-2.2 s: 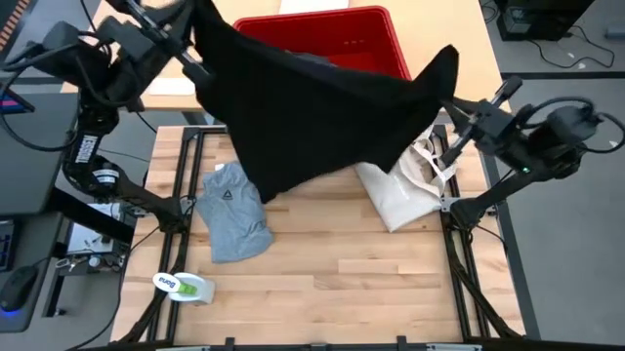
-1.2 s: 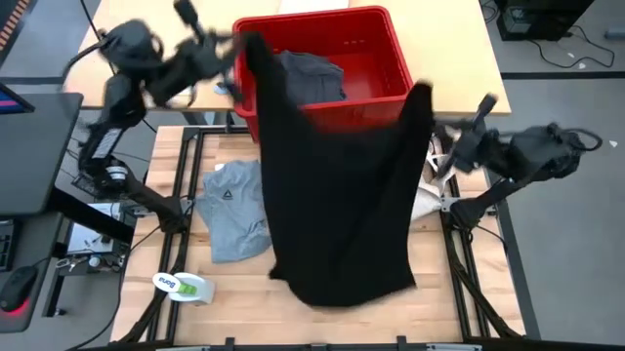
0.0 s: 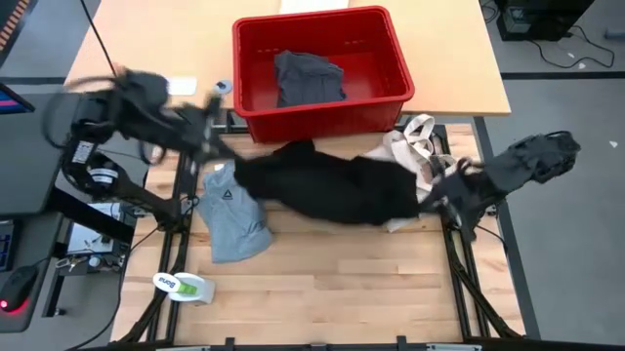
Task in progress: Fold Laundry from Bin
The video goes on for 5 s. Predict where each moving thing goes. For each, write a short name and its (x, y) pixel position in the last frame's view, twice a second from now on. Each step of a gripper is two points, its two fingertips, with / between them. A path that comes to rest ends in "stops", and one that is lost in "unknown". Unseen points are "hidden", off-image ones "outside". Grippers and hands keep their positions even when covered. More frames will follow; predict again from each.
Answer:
black t-shirt: (327, 185) (334, 242) (334, 261) (335, 250) (334, 236) stops
robot's left gripper: (248, 159)/(248, 159) (254, 269)/(253, 270) (266, 318)/(266, 319) (284, 255)/(284, 255) (304, 170)/(304, 171) (303, 153)/(302, 157) (299, 146)/(298, 164) (274, 221)/(269, 235) (252, 216)/(257, 224) (258, 217)/(264, 224) (259, 220)/(262, 223)
robot's right gripper: (409, 217)/(408, 216) (423, 317)/(422, 316) outside/(407, 349) (414, 338)/(414, 337) (413, 272)/(414, 271) (409, 261)/(411, 257) (412, 268)/(417, 258) (383, 272)/(387, 262) (363, 288)/(367, 277) (358, 288)/(361, 279) (358, 288)/(360, 279)

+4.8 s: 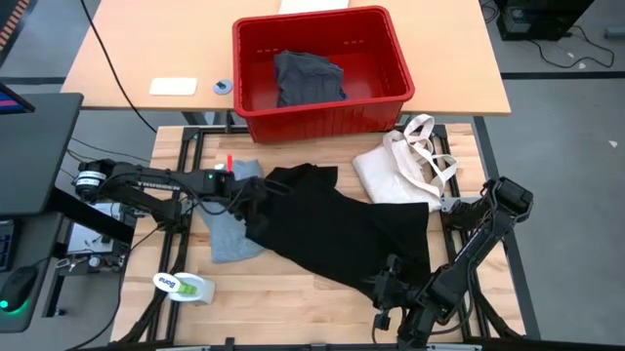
robot's left gripper: (259, 220)/(263, 225) (260, 219)/(267, 227) (268, 225)/(269, 227) (252, 251)/(252, 251) (236, 252)/(236, 258) (248, 249)/(250, 263) (268, 244)/(270, 259) (267, 245)/(268, 260) (266, 244)/(267, 259) (272, 249)/(272, 264) (272, 247)/(272, 262)
robot's right gripper: (358, 288)/(361, 279) (355, 290)/(357, 280) (355, 293)/(357, 283) (357, 299)/(359, 289) (362, 302)/(364, 292) (379, 286)/(381, 278) (382, 296)/(382, 288) (385, 289)/(385, 281) (386, 282)/(386, 281) (407, 251)/(407, 251) (426, 217)/(427, 217)

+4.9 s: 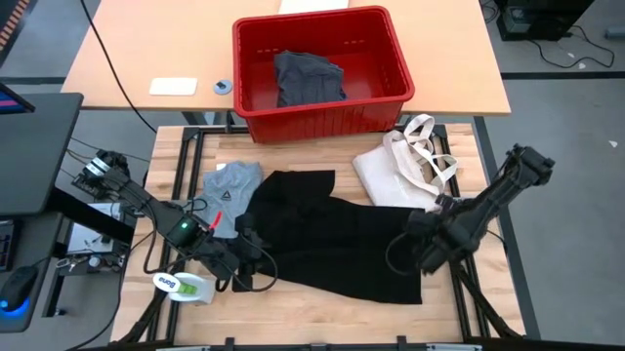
robot's left gripper: (272, 247)/(272, 262) (272, 247)/(272, 262) (276, 233)/(278, 247) (281, 189)/(283, 202) (285, 176)/(286, 188) (265, 183)/(266, 195) (266, 188)/(265, 192) (268, 165)/(269, 165) (284, 144)/(285, 145) (291, 164)/(291, 165) (292, 195)/(291, 196)
robot's right gripper: (423, 222)/(423, 222) (435, 204)/(435, 203) (427, 213)/(436, 202) (359, 223)/(364, 209) (329, 204)/(334, 192) (313, 191)/(317, 179) (314, 188)/(318, 176) (309, 202)/(310, 189) (326, 185)/(330, 172) (330, 176)/(333, 165) (343, 142)/(345, 140)

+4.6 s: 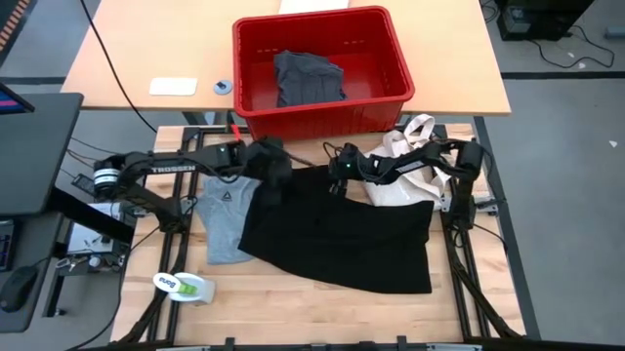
robot's left gripper: (292, 175)/(292, 176) (290, 195)/(290, 196) (285, 215)/(285, 216) (283, 219)/(283, 220) (274, 234)/(274, 234) (287, 213)/(287, 215) (296, 177)/(296, 178) (312, 164)/(312, 165) (296, 120)/(296, 121) (294, 120)/(294, 121) (302, 145)/(303, 146)
robot's right gripper: (328, 175)/(331, 165) (335, 148)/(336, 147) (330, 178)/(330, 178) (332, 155)/(332, 154) (336, 184)/(336, 184) (327, 175)/(327, 174) (333, 198)/(332, 198) (337, 208)/(337, 207) (353, 213)/(353, 212) (346, 194)/(347, 193) (337, 166)/(337, 165)

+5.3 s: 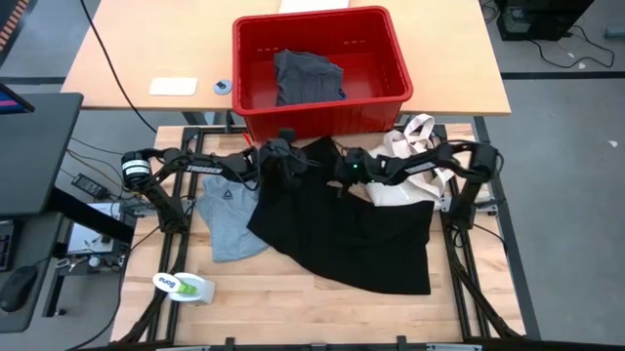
robot's left gripper: (308, 152)/(308, 153) (305, 142)/(305, 143) (306, 150)/(306, 151) (306, 154)/(306, 155) (298, 144)/(298, 145) (307, 141)/(307, 142) (304, 125)/(305, 129) (293, 114)/(299, 129) (284, 188)/(285, 201) (290, 204)/(290, 216) (290, 215)/(290, 227)
robot's right gripper: (332, 176)/(332, 175) (338, 153)/(338, 152) (332, 165)/(333, 161) (326, 166)/(330, 154) (334, 162)/(334, 161) (348, 149)/(348, 149) (346, 153)/(349, 150) (353, 161)/(358, 154) (345, 225)/(346, 216) (372, 262)/(376, 253) (402, 283)/(408, 275)

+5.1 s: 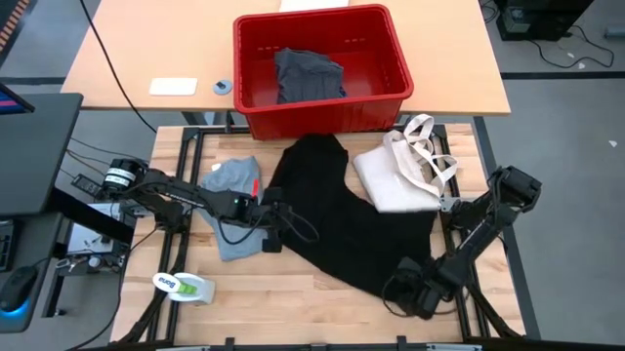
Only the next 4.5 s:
black t-shirt: (343, 225) (352, 239) (350, 239) (347, 239) (346, 240) (344, 238) (337, 230) stops
robot's left gripper: (290, 215)/(290, 227) (302, 213)/(301, 226) (308, 182)/(310, 192) (291, 177)/(294, 187) (291, 176)/(295, 187) (299, 181)/(302, 191) (283, 177)/(287, 187) (300, 185)/(301, 197) (331, 248)/(328, 261) (369, 279)/(364, 291)
robot's right gripper: (409, 295)/(415, 288) (423, 294)/(429, 285) (414, 252)/(419, 248) (437, 265)/(441, 263) (425, 253)/(429, 250) (402, 240)/(405, 238) (433, 244)/(435, 243) (416, 247)/(418, 245) (414, 245)/(419, 241) (413, 242)/(418, 238)

